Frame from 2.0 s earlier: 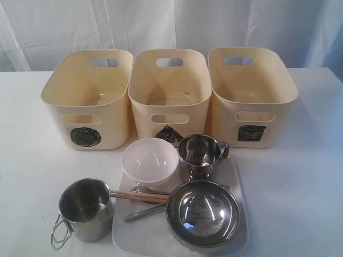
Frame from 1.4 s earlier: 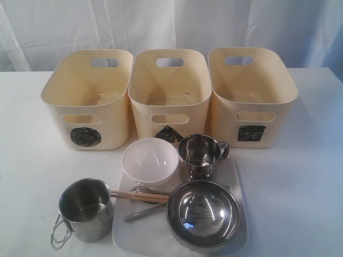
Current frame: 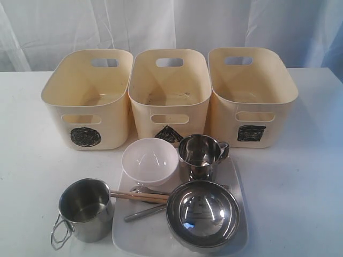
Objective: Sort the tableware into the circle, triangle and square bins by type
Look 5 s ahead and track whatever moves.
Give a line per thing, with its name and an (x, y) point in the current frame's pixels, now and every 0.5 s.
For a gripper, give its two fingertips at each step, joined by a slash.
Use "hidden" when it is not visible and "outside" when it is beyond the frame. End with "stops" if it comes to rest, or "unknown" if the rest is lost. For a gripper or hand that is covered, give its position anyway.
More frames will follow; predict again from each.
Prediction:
black robot gripper: outside outside (2, 158)/(0, 156) (3, 157)/(0, 155) (15, 160)/(0, 155) (33, 167)/(6, 158) (51, 172)/(24, 162) (69, 171)/(45, 160) (78, 194)/(55, 177) (78, 192)/(56, 179) (79, 195)/(60, 185)

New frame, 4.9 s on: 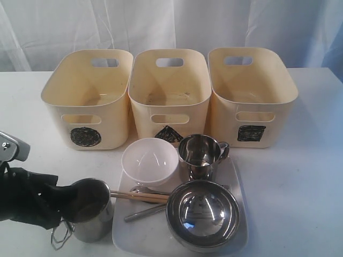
steel cup with wire handle: (85, 211) (85, 213) (84, 216) (77, 191) (72, 109) (86, 104) (100, 99) (89, 100) (94, 108) (104, 107) (104, 107)
black robot gripper: (78, 192)/(58, 181) (86, 206)/(69, 202) (85, 211)/(71, 208) (76, 188)/(62, 185) (65, 104)/(55, 99) (72, 97)/(64, 83) (79, 90)/(73, 67) (77, 69)/(71, 43) (53, 45)/(48, 31) (57, 82)/(56, 68) (25, 102)/(9, 90)

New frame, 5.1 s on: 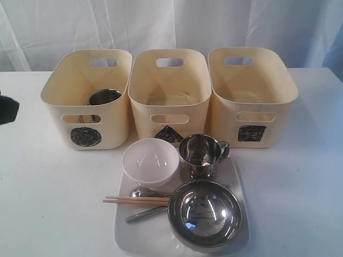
white bowl: (151, 162) (151, 162) (151, 162) (151, 162) (151, 162) (151, 162) (150, 158) (149, 147) (140, 123) (93, 62) (71, 67)
black robot gripper: (18, 106)/(0, 94) (35, 163)/(19, 150) (70, 149)/(48, 135) (104, 150)/(82, 141) (121, 154)/(102, 147) (137, 158)/(122, 154) (147, 157)/(133, 153) (145, 147)/(132, 141) (129, 130)/(121, 107) (93, 81)/(68, 46) (76, 84)/(49, 53)

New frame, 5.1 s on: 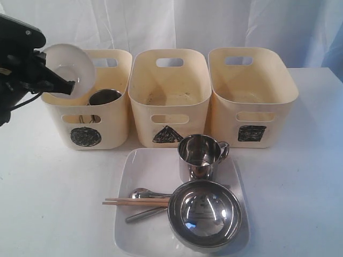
white bowl: (68, 71) (88, 86) (91, 91) (95, 95) stops
black robot gripper: (73, 87)/(47, 58) (95, 87)/(81, 66) (76, 47)/(60, 32) (95, 47)/(86, 38) (115, 104)/(112, 95) (96, 94)/(94, 84) (126, 125)/(122, 117) (160, 118)/(156, 111) (180, 133)/(175, 132) (190, 142)/(180, 147) (194, 146)/(182, 151)

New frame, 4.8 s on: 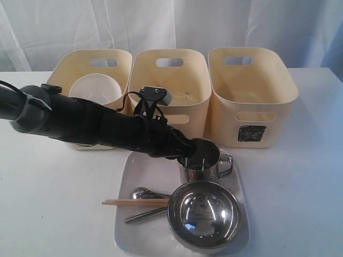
steel mug with solid handle: (202, 163) (200, 156) (179, 100) (117, 59) (72, 53) (83, 71) (100, 87) (103, 90) stops
black robot gripper: (195, 148)/(182, 153) (193, 143)/(182, 149) (175, 95)/(163, 98) (121, 63)/(110, 63) (81, 61)/(71, 57) (87, 74)/(79, 67) (88, 56)/(78, 45) (104, 53)/(98, 45) (112, 66)/(108, 60) (116, 79)/(113, 72) (117, 85)/(114, 78)

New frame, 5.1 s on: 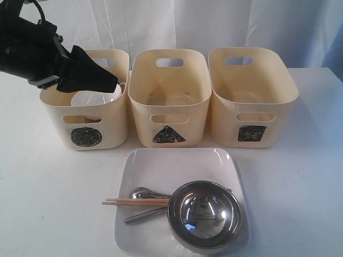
steel bowl: (205, 217) (205, 217) (205, 217) (205, 217) (205, 217) (191, 216) (191, 211) (187, 161) (156, 86) (102, 55) (84, 60)
black robot gripper: (117, 86)/(114, 79) (143, 139)/(139, 135) (176, 187)/(170, 191) (183, 197)/(174, 198) (183, 199)/(173, 197) (174, 198)/(165, 198) (174, 194)/(164, 193) (170, 148)/(160, 148) (144, 90)/(134, 88) (98, 67)/(87, 62) (85, 69)/(74, 65)

